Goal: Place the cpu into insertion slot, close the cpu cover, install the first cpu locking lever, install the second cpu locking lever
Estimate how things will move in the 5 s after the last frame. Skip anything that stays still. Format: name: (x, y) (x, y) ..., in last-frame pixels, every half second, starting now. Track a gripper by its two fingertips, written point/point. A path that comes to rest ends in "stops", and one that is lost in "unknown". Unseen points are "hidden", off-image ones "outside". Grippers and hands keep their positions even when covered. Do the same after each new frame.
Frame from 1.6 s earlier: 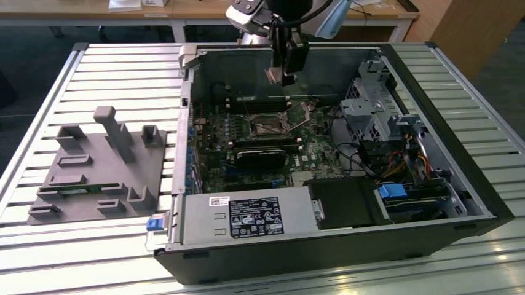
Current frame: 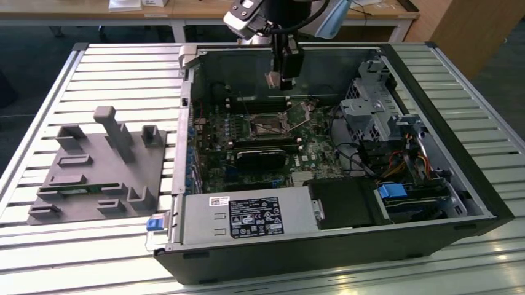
square silver CPU: (276, 79) (276, 81) (276, 83) (276, 84) (275, 86) (275, 89) (274, 92) (274, 96) stops
gripper: (287, 109)/(281, 92) (287, 110)/(281, 94) (287, 112)/(281, 96) (287, 113)/(281, 97) (286, 115)/(281, 98) (286, 117)/(281, 101) (285, 119)/(280, 103) (285, 123)/(280, 107) stops

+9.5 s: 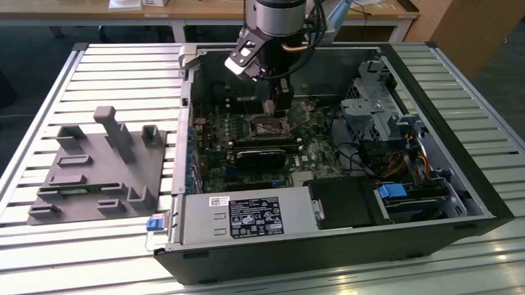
square silver CPU: (272, 107) (272, 107) (271, 109) (271, 109) (271, 110) (271, 112) (271, 113) (271, 115) stops
gripper: (283, 133)/(279, 117) (282, 134)/(277, 118) (281, 135)/(276, 119) (281, 136)/(276, 120) (281, 136)/(276, 121) (280, 138)/(276, 122) (280, 139)/(276, 123) (280, 140)/(276, 125) stops

